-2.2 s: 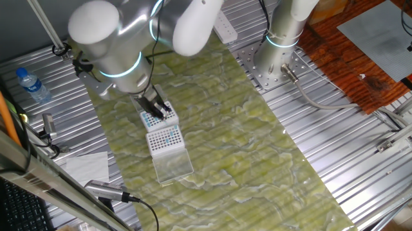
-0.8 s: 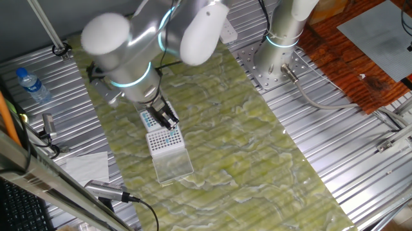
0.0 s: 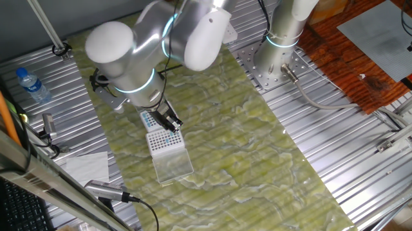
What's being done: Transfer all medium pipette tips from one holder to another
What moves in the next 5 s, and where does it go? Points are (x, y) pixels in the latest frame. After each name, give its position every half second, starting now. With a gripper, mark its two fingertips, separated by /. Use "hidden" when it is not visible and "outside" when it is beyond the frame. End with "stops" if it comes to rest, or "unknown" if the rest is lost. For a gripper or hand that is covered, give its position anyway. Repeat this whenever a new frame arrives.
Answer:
gripper: (175, 130)/(174, 129) (176, 134)/(175, 133) (177, 135)/(176, 134) (178, 135)/(177, 134) (179, 135)/(177, 133) (181, 134)/(173, 129) (168, 126)/(159, 121) (155, 129)/(145, 125) stops

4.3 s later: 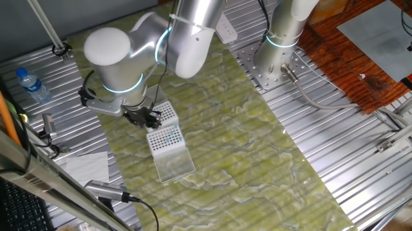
blue pipette tip: hidden hidden hidden (154, 122) (157, 121) (159, 121) (161, 121) (166, 123) (171, 126) stops
gripper: (154, 128)/(144, 126) (155, 126)/(146, 126) (154, 126)/(148, 125) (151, 125)/(150, 125) (149, 121)/(147, 121) (150, 119)/(149, 119) (158, 122)/(156, 122) (163, 123)/(162, 122) stops

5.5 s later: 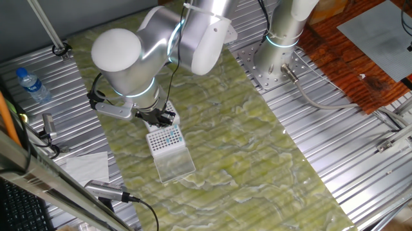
gripper: (163, 126)/(161, 126) (164, 125)/(162, 125) (167, 125)/(156, 123) (166, 121)/(155, 120) (166, 119)/(155, 119) (165, 118)/(154, 119) (164, 118)/(155, 119) (160, 116)/(158, 116) (157, 114)/(155, 114) (157, 112)/(155, 112) (157, 117)/(155, 117)

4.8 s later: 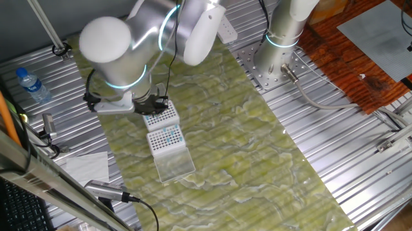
blue pipette tip: (162, 114) (162, 121) (163, 128) (163, 132) (163, 134) (163, 135) stops
gripper: (157, 115)/(155, 115) (158, 122)/(156, 122) (158, 127)/(157, 127) (159, 130)/(157, 129) (160, 132)/(158, 132) (160, 134)/(158, 133) (160, 133)/(159, 133) (160, 133)/(159, 133) (160, 133)/(158, 133) (164, 131)/(158, 131) (162, 127)/(155, 128)

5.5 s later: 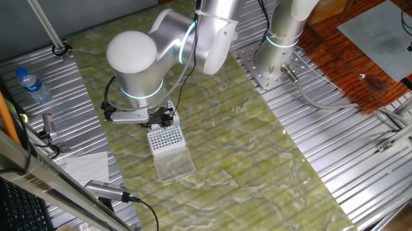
gripper: (162, 127)/(155, 128) (162, 127)/(156, 127) (162, 127)/(156, 128) (168, 125)/(157, 125) (154, 125)/(148, 124) (147, 123)/(141, 123) (150, 121)/(145, 121) (152, 120)/(147, 120) (152, 119)/(147, 120) (149, 119)/(147, 119) (146, 114)/(144, 115)

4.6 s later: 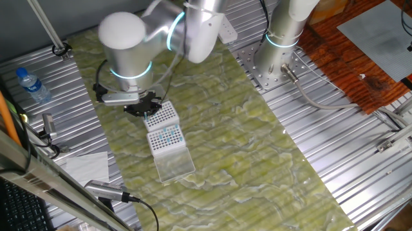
blue pipette tip: (145, 117) (146, 118) (146, 120) (146, 121) (150, 126) (154, 130) (155, 133) stops
gripper: (148, 118)/(146, 118) (146, 113)/(145, 113) (145, 115)/(144, 115) (146, 121)/(145, 121) (149, 125)/(147, 125) (150, 128)/(149, 128) (152, 130)/(151, 130) (153, 131)/(152, 131) (151, 131)/(150, 132) (151, 124)/(145, 125) (154, 118)/(148, 119)

